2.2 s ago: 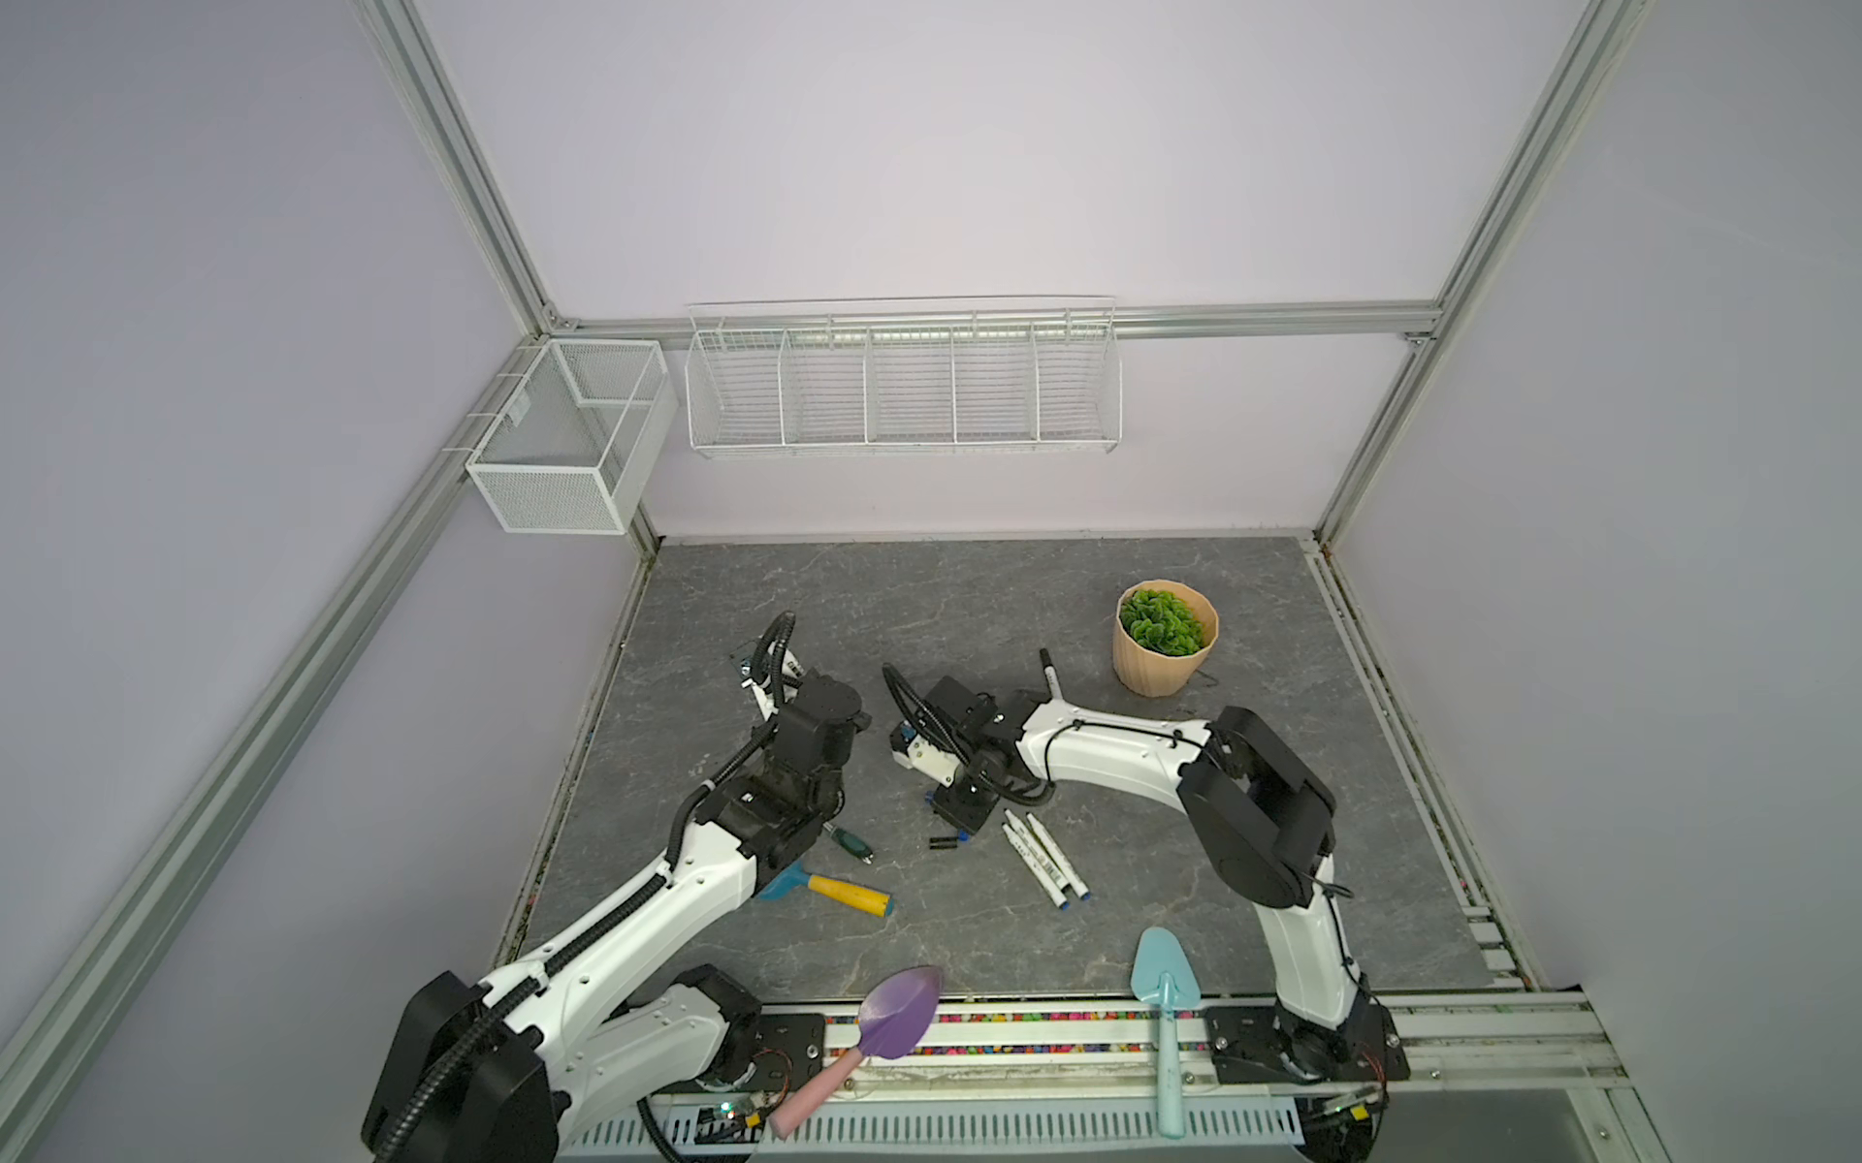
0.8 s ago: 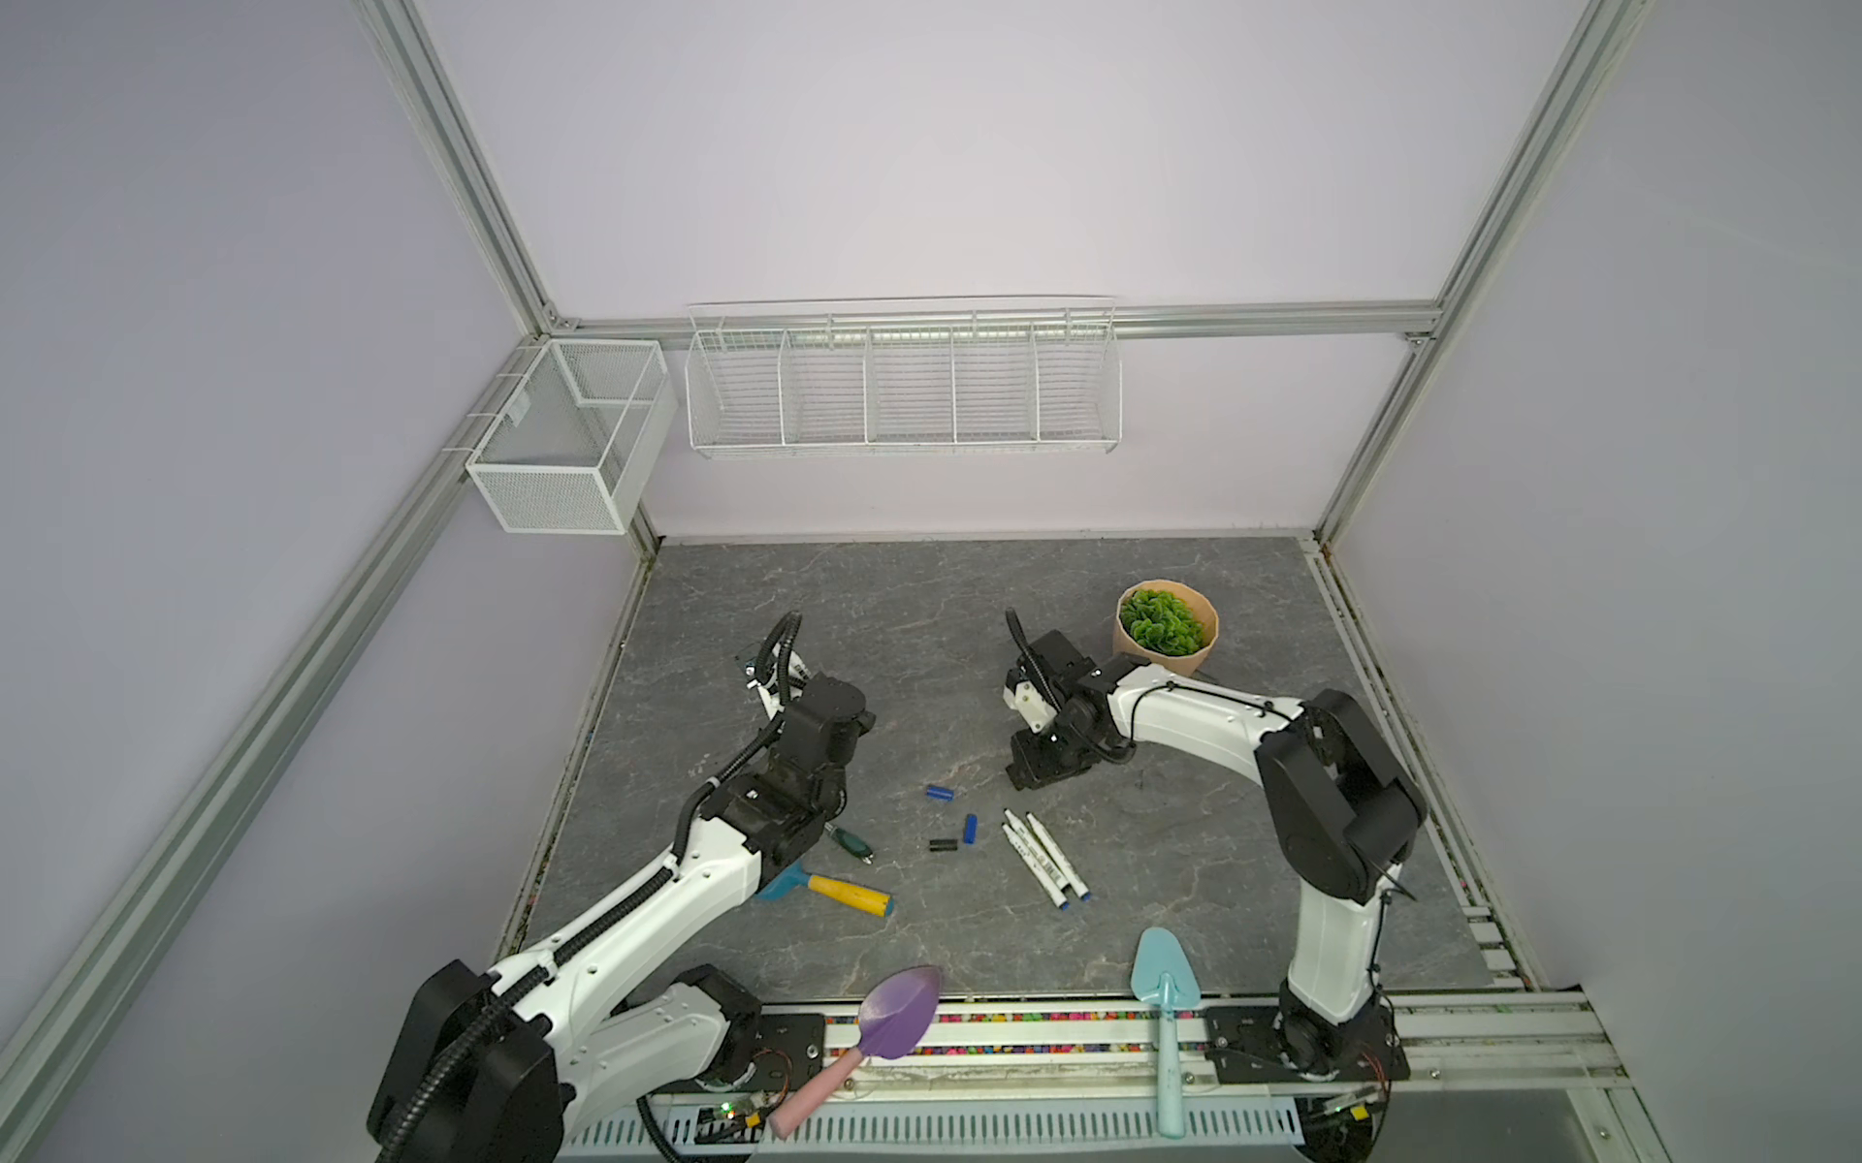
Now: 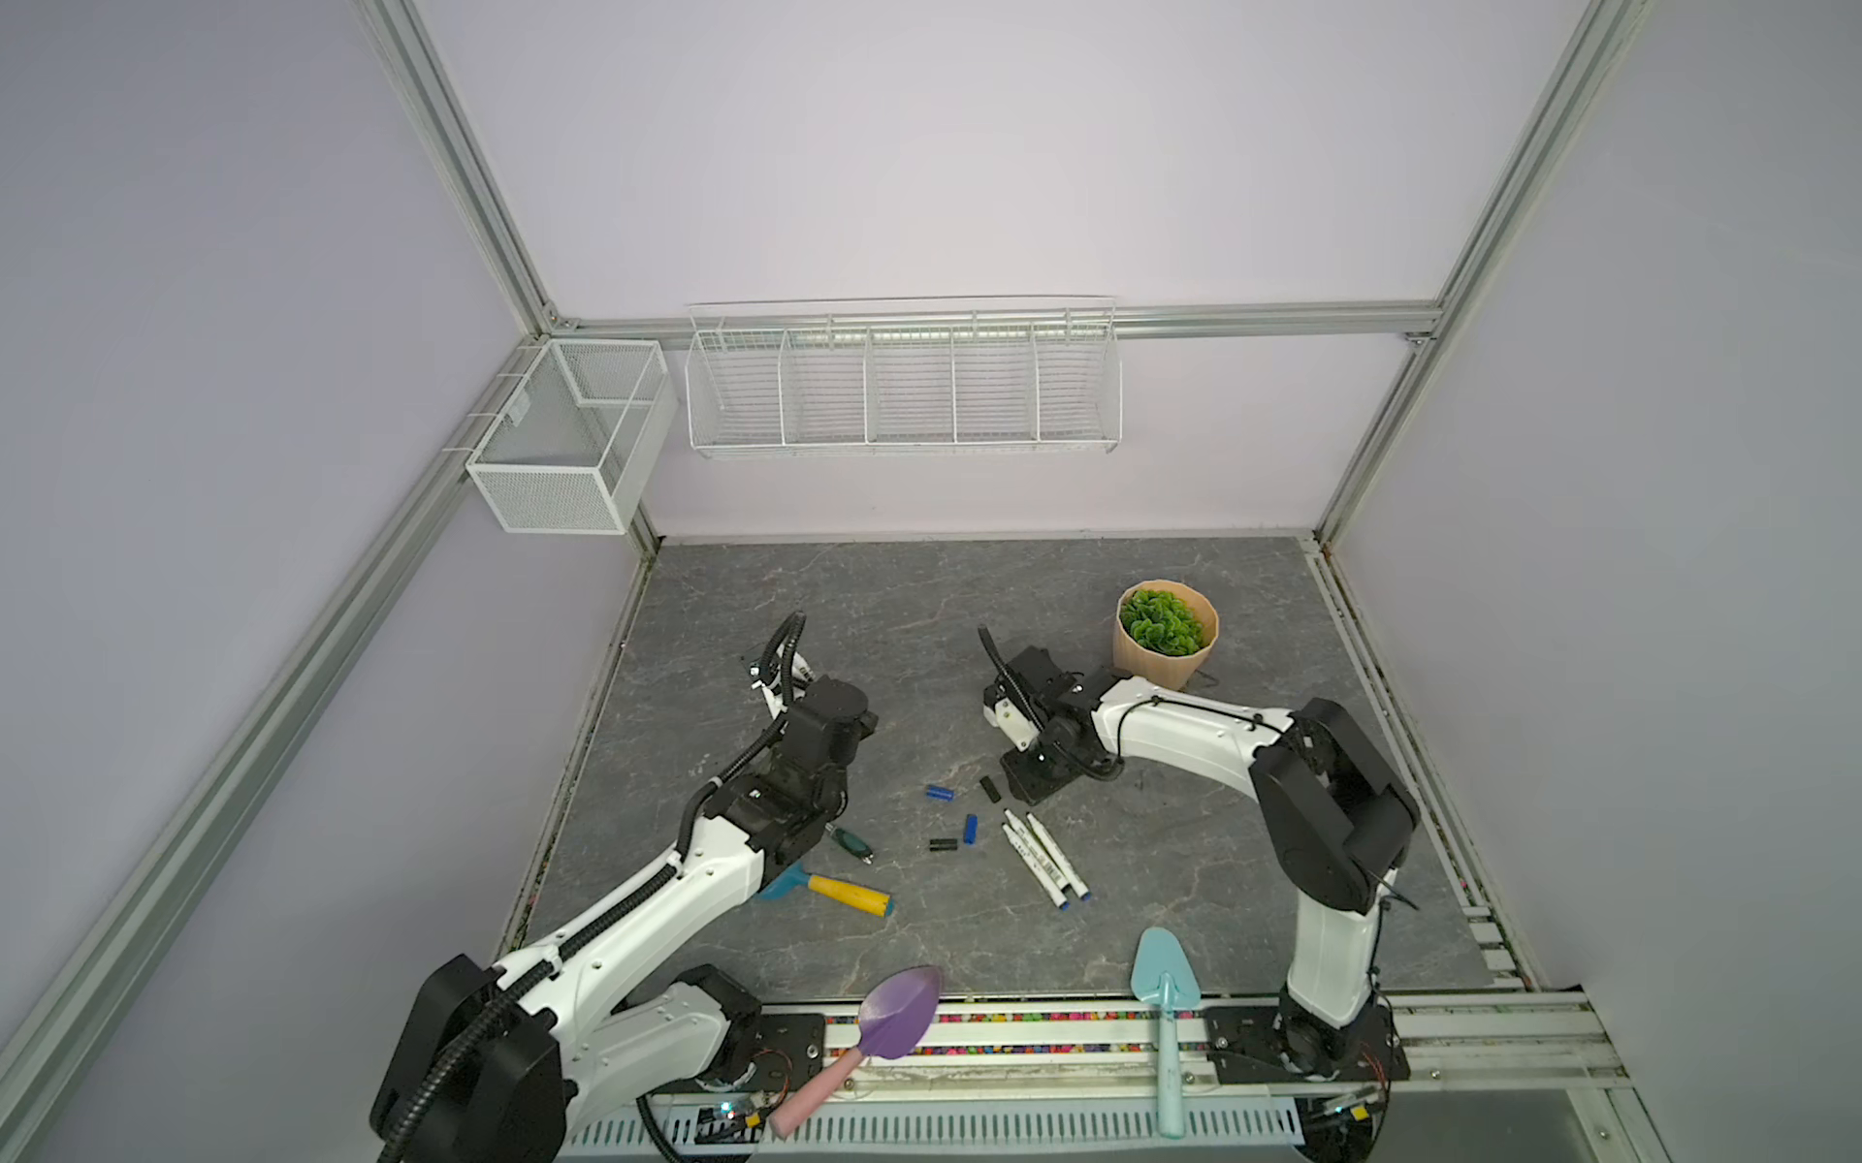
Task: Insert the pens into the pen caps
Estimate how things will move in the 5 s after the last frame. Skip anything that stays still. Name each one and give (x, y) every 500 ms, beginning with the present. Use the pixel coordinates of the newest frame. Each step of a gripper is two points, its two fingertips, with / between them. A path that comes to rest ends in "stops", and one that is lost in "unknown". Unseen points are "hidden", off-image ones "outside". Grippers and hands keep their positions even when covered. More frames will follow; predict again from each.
white pen with black tip: (806, 692) (806, 698) (806, 698) (807, 699) (808, 702) (809, 706) (809, 707) (809, 707) (809, 707) (874, 691) (955, 702)
black pen cap: (989, 788) (981, 797) hidden hidden hidden hidden hidden hidden hidden hidden (998, 645)
blue pen cap: (940, 791) (940, 791) (936, 807) (933, 819) stops
left gripper: (803, 701)/(820, 701) (803, 704)/(820, 704) (803, 704)/(820, 704) (803, 705)/(820, 705) (803, 708)/(820, 708) (803, 711)/(820, 711) (803, 712)/(820, 712) (803, 712)/(820, 712) (803, 712)/(820, 712) (868, 697)/(888, 694) (949, 702)/(970, 705)
right gripper: (1012, 788)/(1030, 802) (969, 794)/(983, 808) (975, 796)/(996, 812) (972, 793)/(994, 810) (963, 788)/(982, 804) (967, 801)/(984, 817) (1003, 798)/(1018, 813) (1027, 785)/(1042, 798) (1027, 779)/(1042, 788) (1029, 711)/(1042, 727) (1007, 655)/(1012, 669)

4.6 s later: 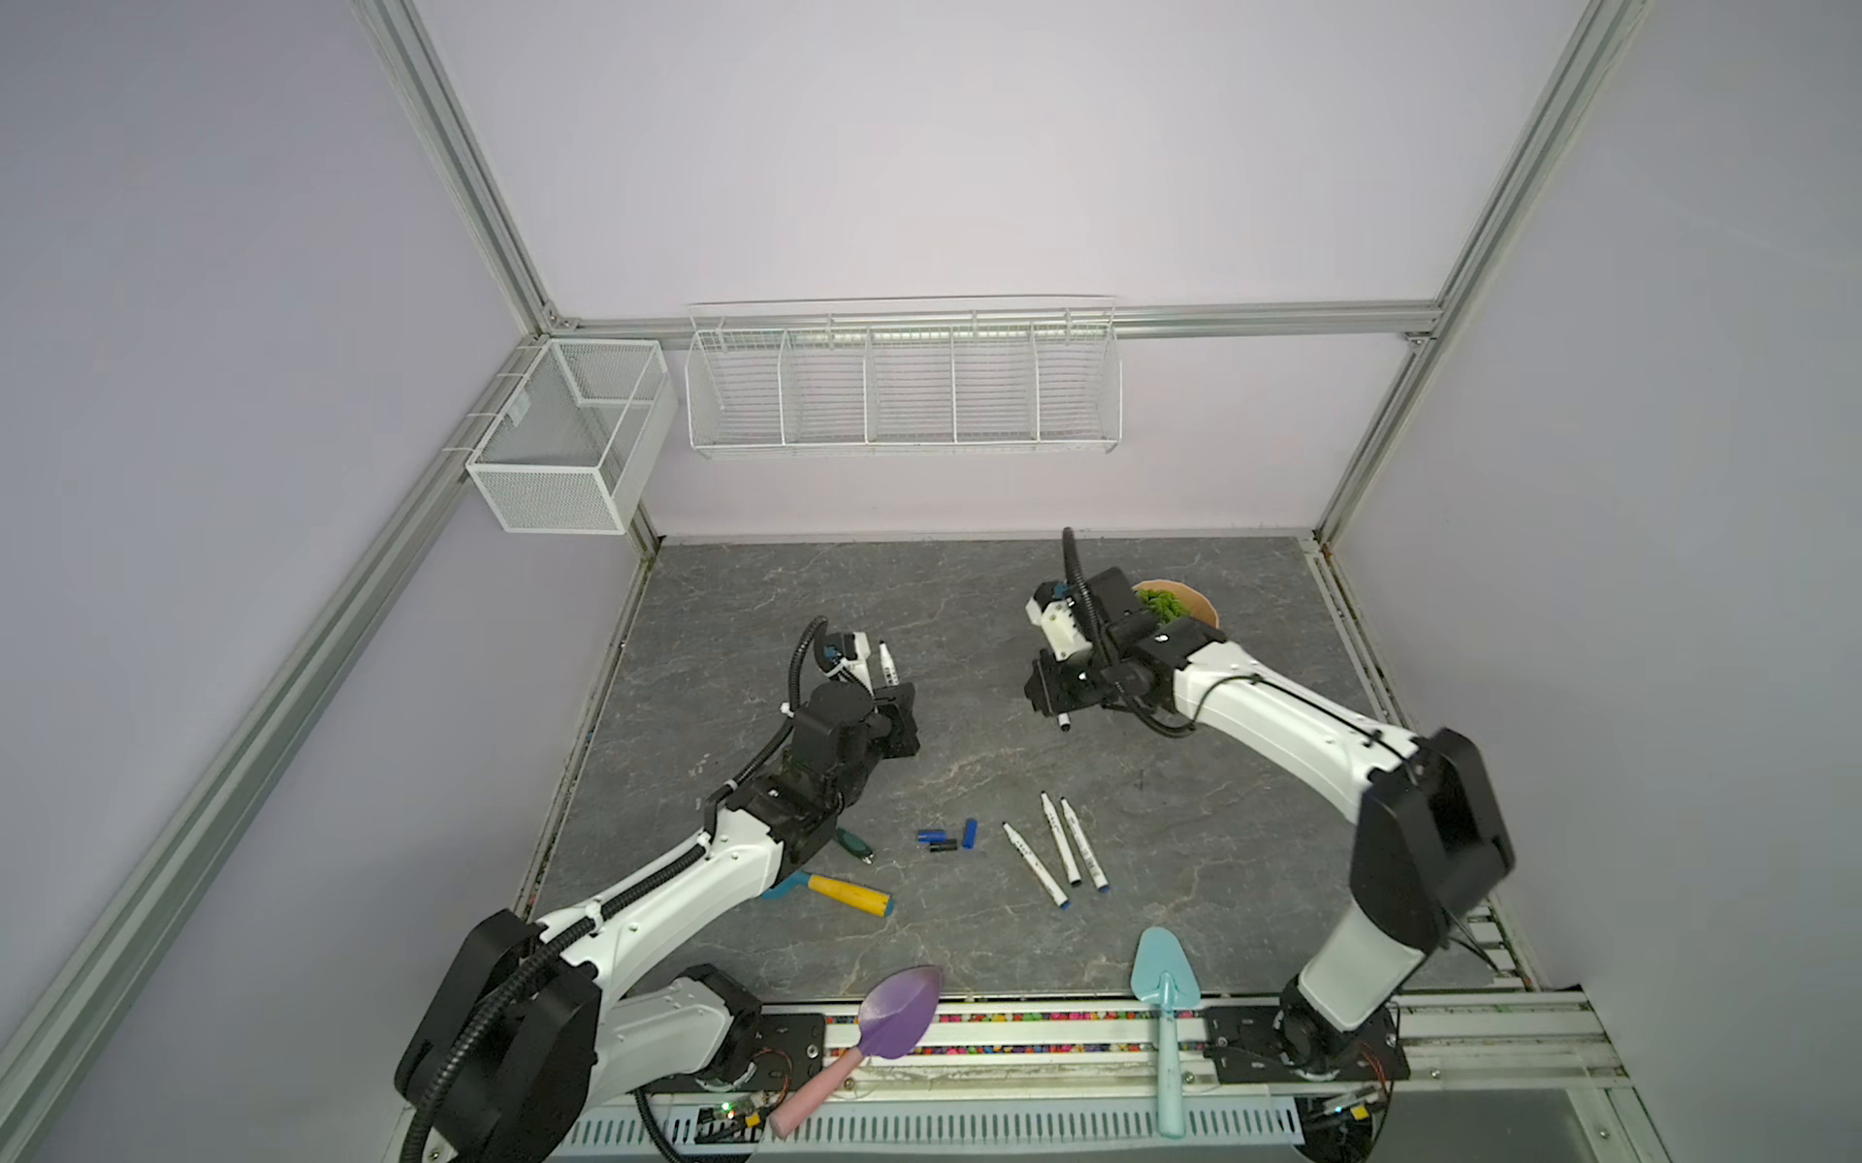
white pen with black tip: (893, 686) (971, 706) (991, 707) (994, 707) (995, 707) (998, 709) (1001, 709) (1001, 702) (988, 686) (997, 712) (1001, 712)
left gripper: (887, 692)/(908, 689) (965, 704)/(985, 708) (985, 709)/(1005, 715) (989, 707)/(1009, 713) (989, 707)/(1010, 712) (995, 707)/(1015, 712) (995, 707)/(1018, 712) (995, 696)/(1018, 702) (982, 682)/(1005, 686) (991, 706)/(1012, 712) (995, 704)/(1015, 709)
right gripper: (1030, 692)/(1042, 709) (1001, 646)/(1005, 659) (990, 634)/(993, 646) (989, 625)/(992, 638) (989, 628)/(992, 640) (998, 643)/(1001, 654) (1004, 643)/(1007, 654) (1009, 635)/(1012, 649) (1030, 630)/(1015, 654) (999, 628)/(982, 654) (989, 631)/(986, 645)

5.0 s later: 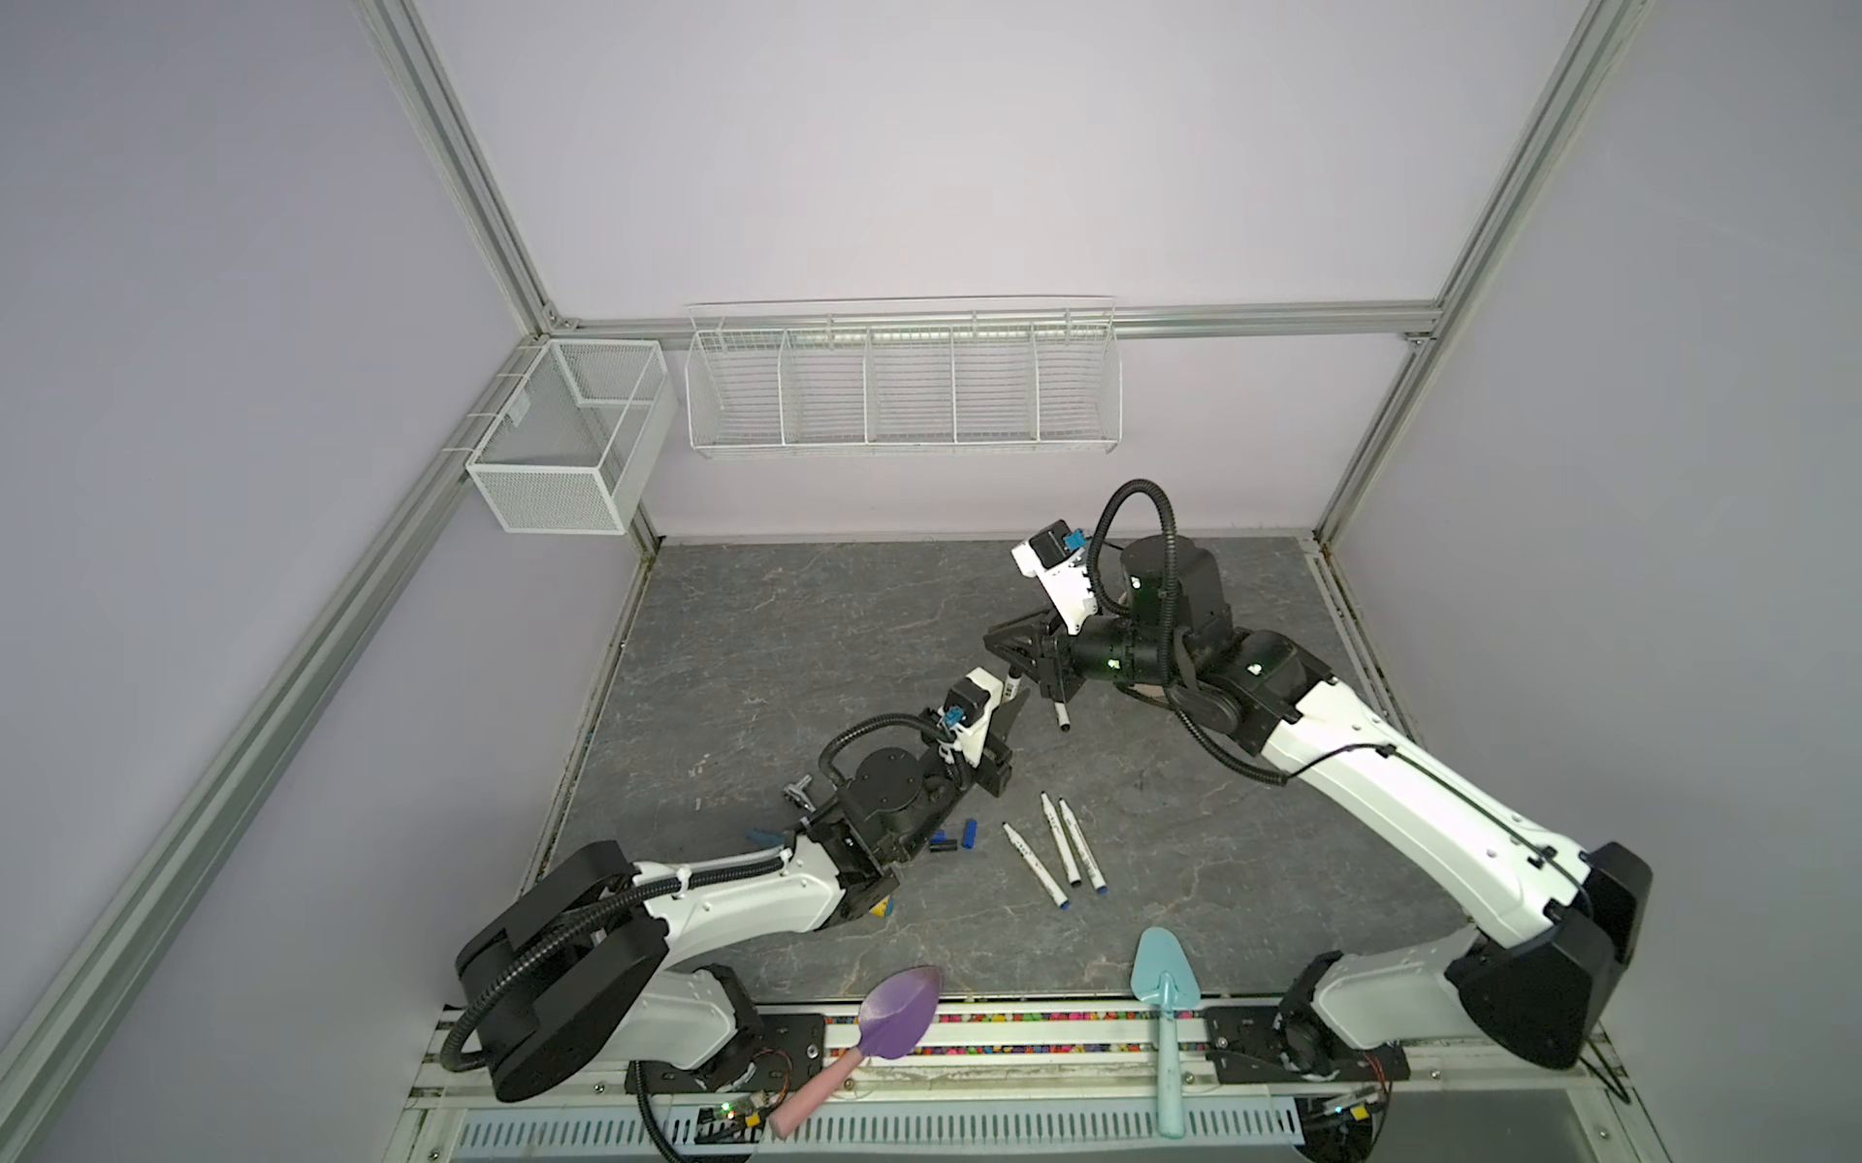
white pen with black tip: (1001, 712) (1011, 679) (1014, 668) (1011, 673) (1019, 665) (1019, 672) (1021, 675) (1025, 673) (1036, 682) (1037, 687) (1029, 673)
black pen cap: (1018, 666) (1016, 627) (1026, 619) (1033, 629) (1035, 621) (1036, 622) (1040, 622) (1045, 630) (1050, 638) (1043, 644) (1029, 628)
left gripper: (995, 704)/(1015, 709) (1005, 675)/(1023, 684) (1008, 662)/(1028, 668) (1005, 666)/(1023, 675) (1014, 654)/(1034, 660) (1018, 647)/(1038, 655) (1023, 645)/(1041, 654) (1026, 651)/(1043, 660) (1034, 663)/(1055, 670) (1031, 672)/(1053, 676) (1020, 661)/(1040, 664)
right gripper: (989, 631)/(986, 645) (989, 595)/(991, 610) (1001, 585)/(1004, 599) (1013, 597)/(1016, 610) (1015, 589)/(1020, 606) (1013, 592)/(1017, 605) (1015, 593)/(1018, 605) (1019, 603)/(1022, 614) (1024, 611)/(1028, 624) (1064, 594)/(1066, 607) (1092, 603)/(1092, 614)

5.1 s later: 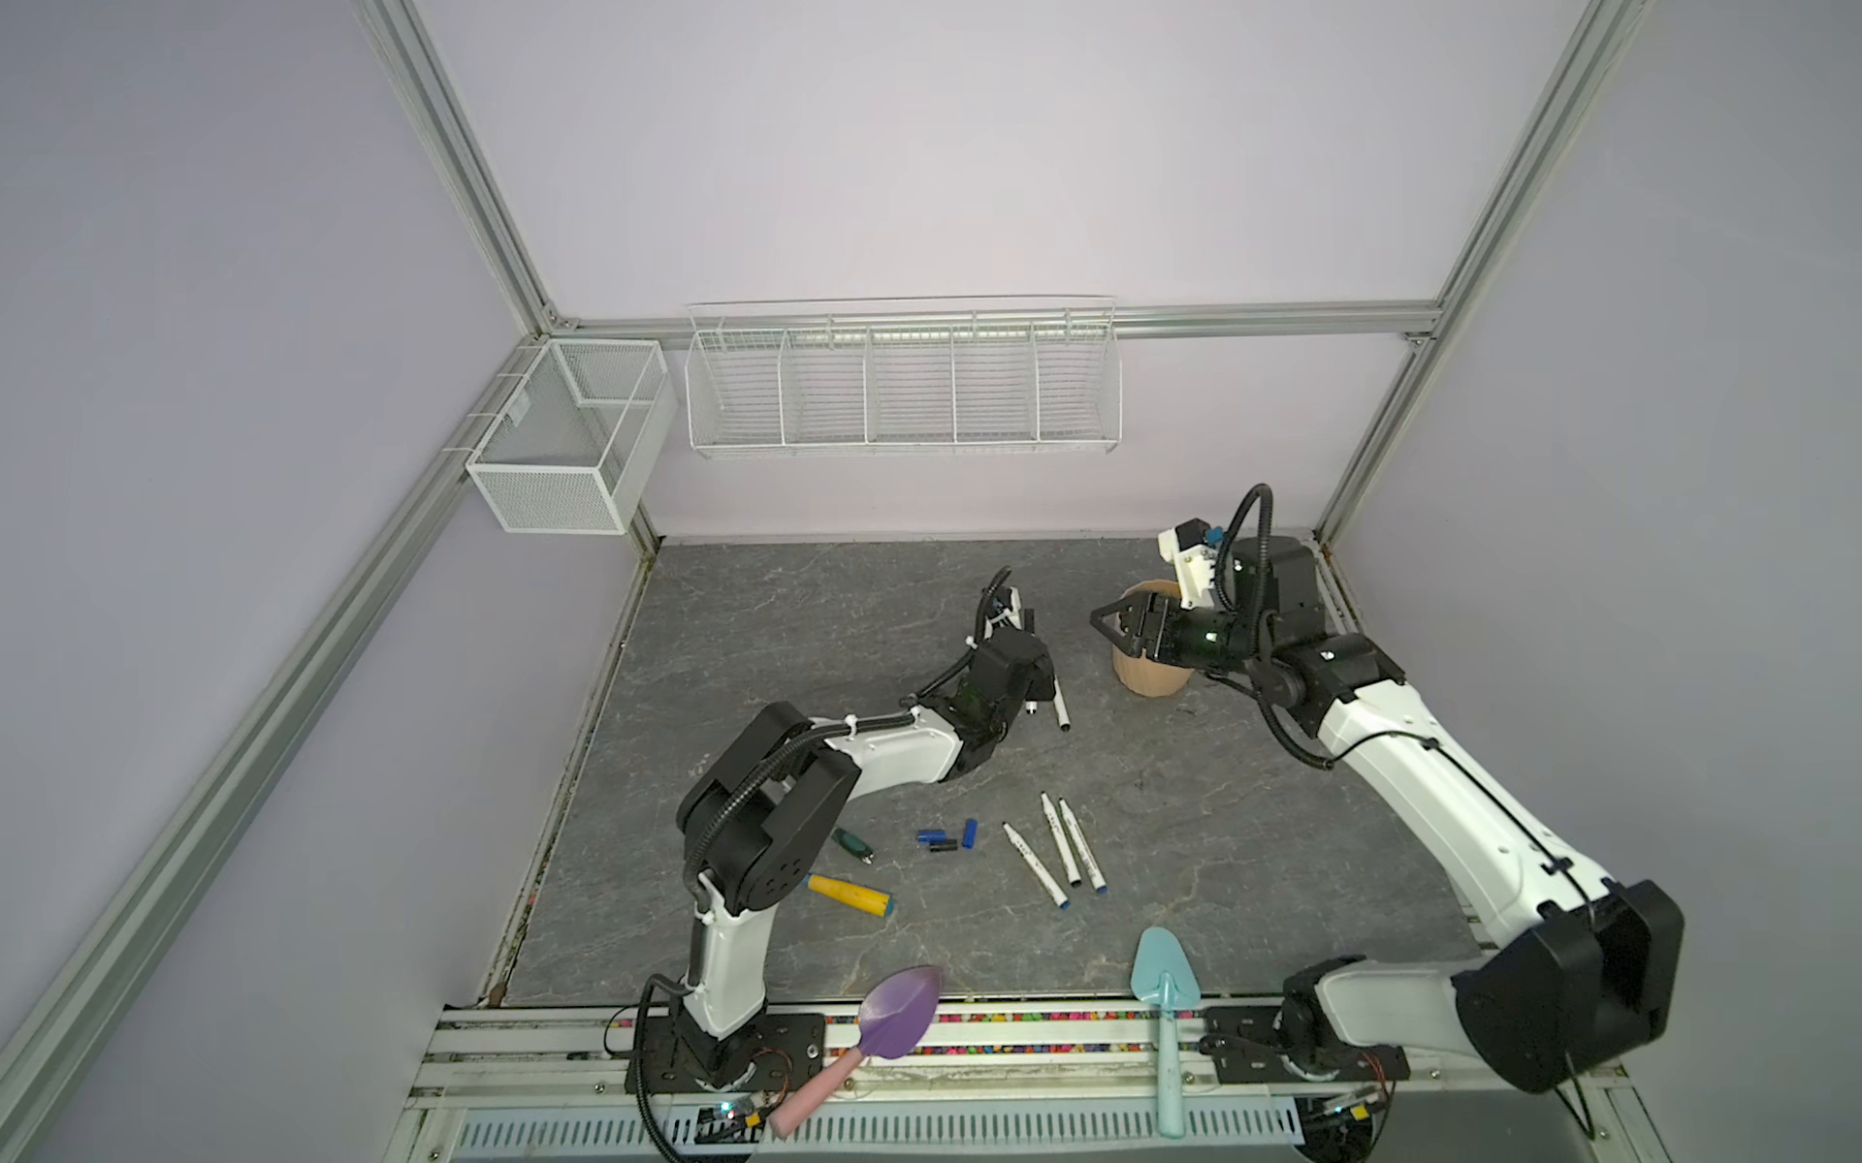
white pen with black tip: (1027, 669) (1018, 707) stops
black pen cap: (1027, 622) hidden hidden (1024, 669) stops
white pen with blue tip: (1085, 846) (1085, 846) (1085, 846) (1085, 846) (1085, 846) (1085, 846) (1085, 846) (1085, 846) (1089, 837) (1104, 804) (1052, 697)
left gripper: (1018, 657)/(1039, 660) (1024, 675)/(1050, 675) (1020, 678)/(1042, 681) (1017, 682)/(1033, 687) (1007, 680)/(1024, 683) (1010, 673)/(1027, 683) (1011, 654)/(1028, 678) (965, 664)/(979, 698) (921, 680)/(931, 719) (940, 678)/(944, 723) (997, 686)/(1000, 718)
right gripper: (1094, 611)/(1094, 622) (1103, 622)/(1103, 634) (1103, 626)/(1103, 638) (1103, 630)/(1103, 641) (1102, 634)/(1102, 645) (1099, 634)/(1099, 646) (1094, 644)/(1094, 656) (1083, 723)/(1093, 732) (1073, 817)/(1095, 816) (1091, 797)/(1109, 791) (1046, 668)/(1052, 682)

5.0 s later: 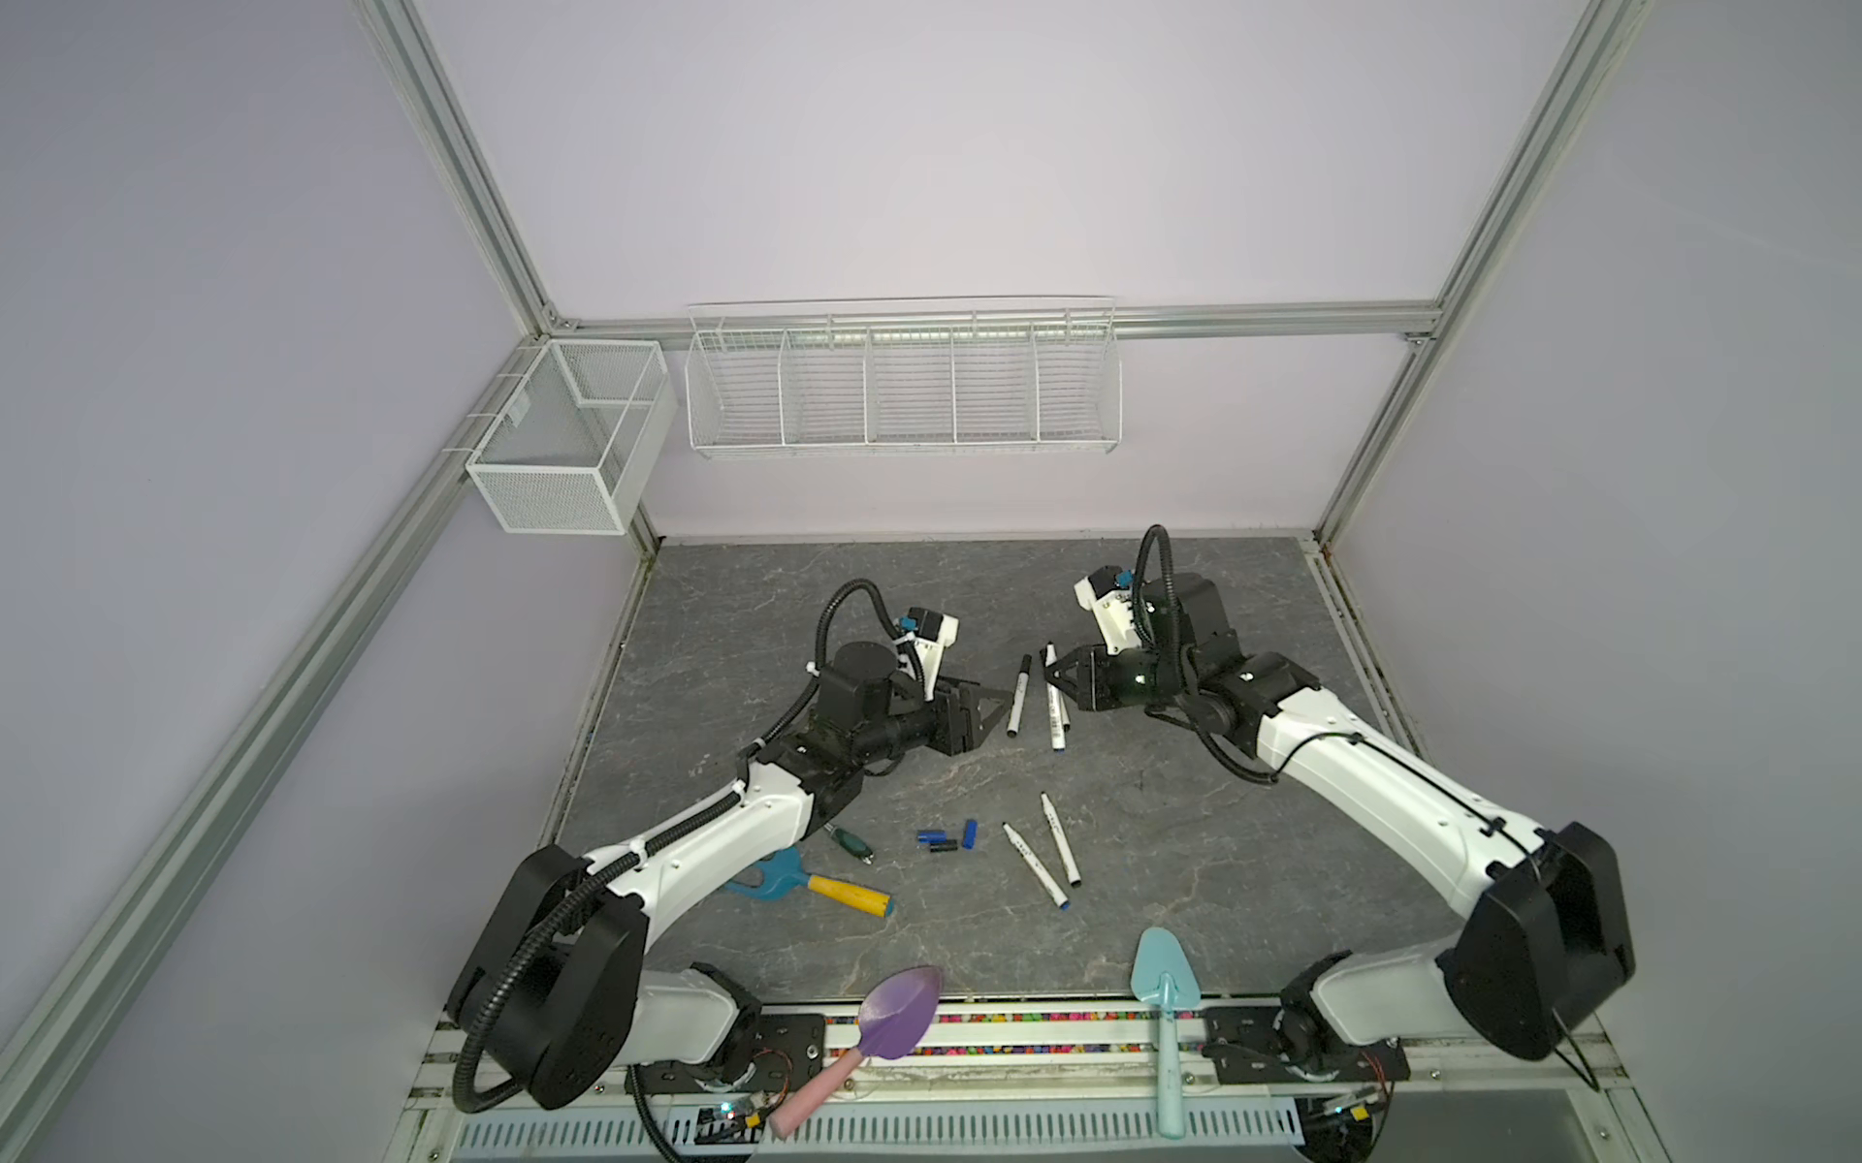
blue pen cap: (969, 834) (969, 834) (969, 834) (969, 834) (969, 834) hidden hidden hidden (989, 645) stops
white pen with blue tip: (1053, 698) (1029, 686) (990, 670) (859, 652) (838, 657) (838, 657) (867, 667) (922, 688) (964, 701) (981, 707) (981, 707)
left gripper: (995, 686)/(998, 718) (1022, 686)/(1029, 713) (984, 679)/(1003, 687) (853, 661)/(876, 658) (832, 666)/(856, 660) (832, 668)/(858, 662) (861, 678)/(885, 675) (915, 697)/(938, 698) (956, 708)/(979, 715) (972, 712)/(995, 721) (972, 712)/(995, 721)
right gripper: (1047, 669)/(1053, 683) (1025, 657)/(1029, 671) (1012, 684)/(1016, 700) (973, 827)/(994, 837) (958, 832)/(981, 835) (962, 832)/(981, 839) (994, 789)/(1010, 800) (1025, 680)/(1034, 697) (997, 651)/(1002, 664) (983, 635)/(986, 646) (982, 631)/(985, 643)

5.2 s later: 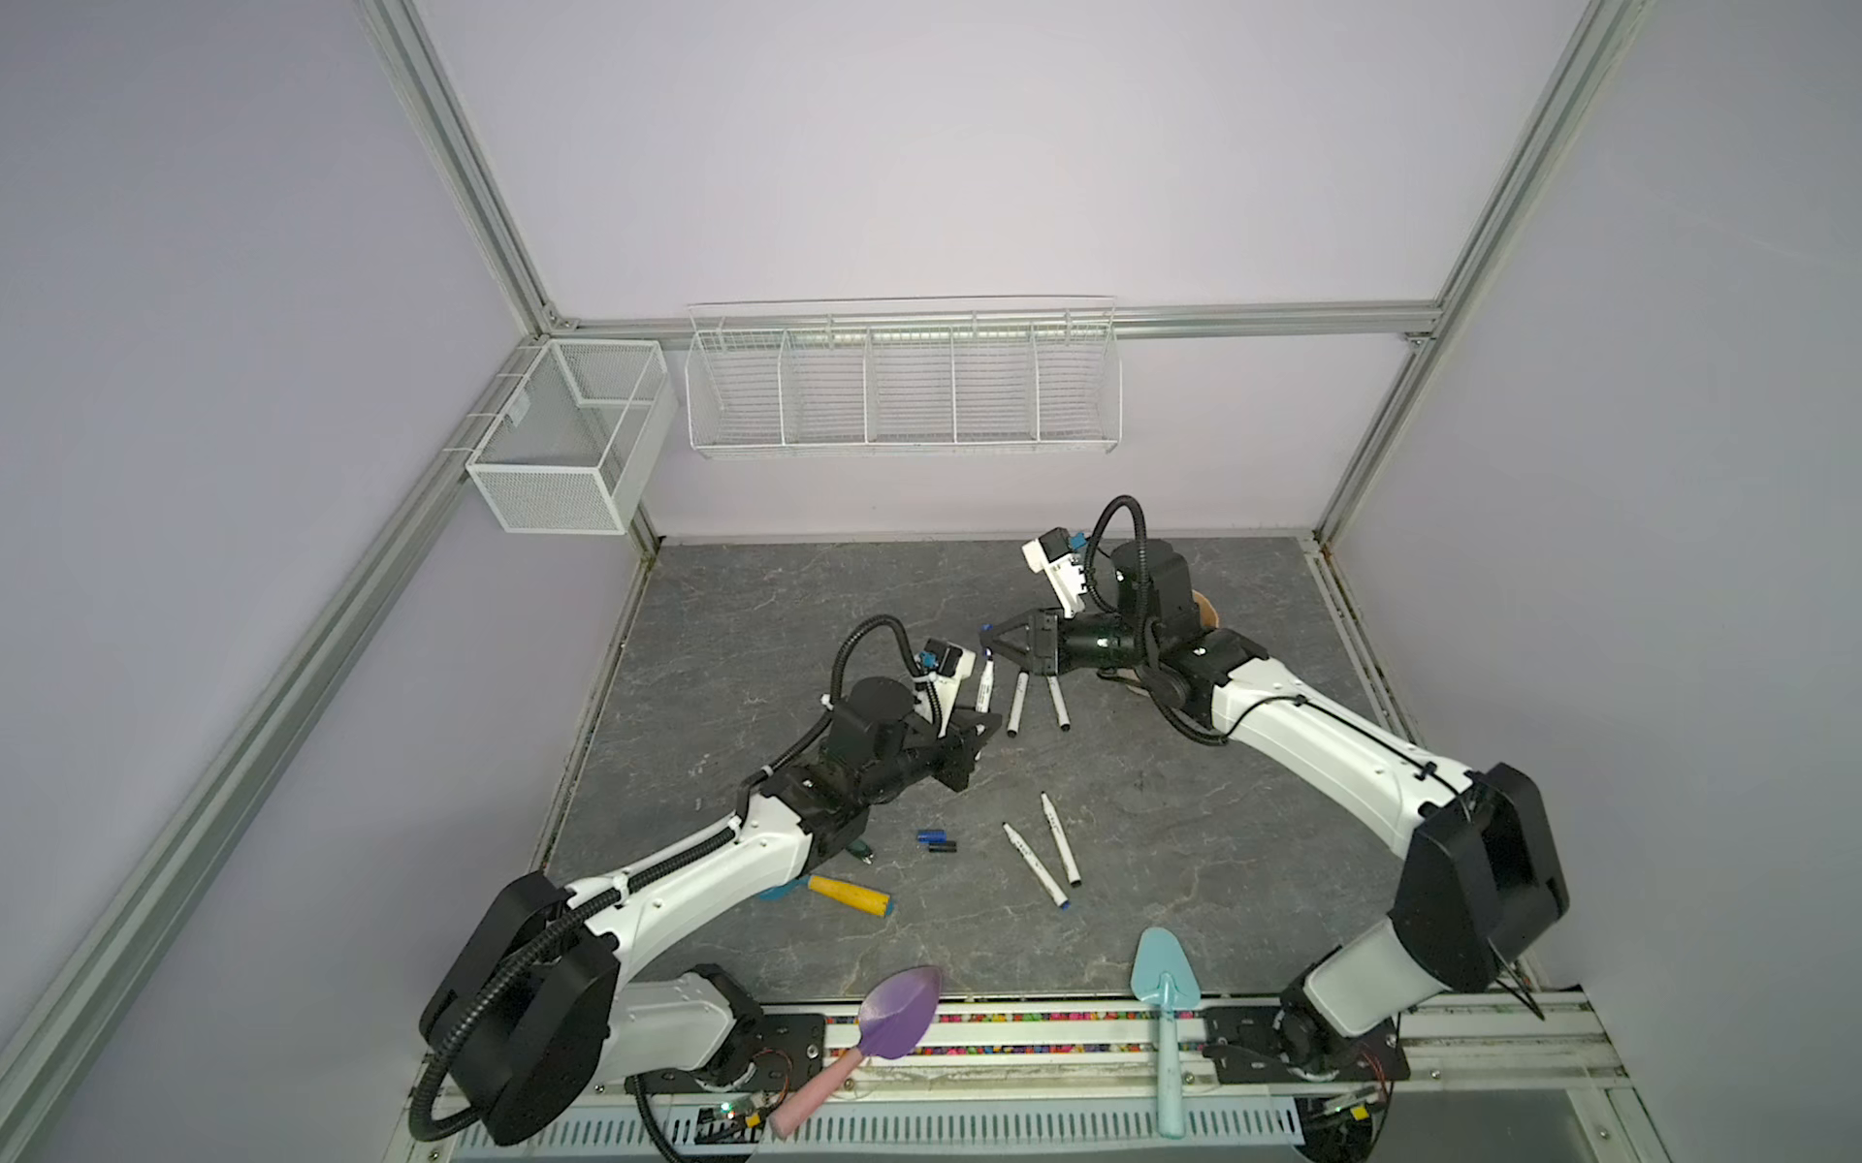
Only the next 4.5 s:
blue pen cap: (986, 640) (997, 648) (1001, 648) (1008, 646) (1012, 634) (1014, 631) (1015, 636) (1021, 640) stops
white pen with blue tip: (981, 707) (991, 701) (996, 697) (1002, 695) (1004, 686) stops
left gripper: (972, 712)/(995, 721) (985, 707)/(1006, 713) (990, 703)/(1012, 709) (996, 699)/(1019, 705) (998, 686)/(1021, 690) stops

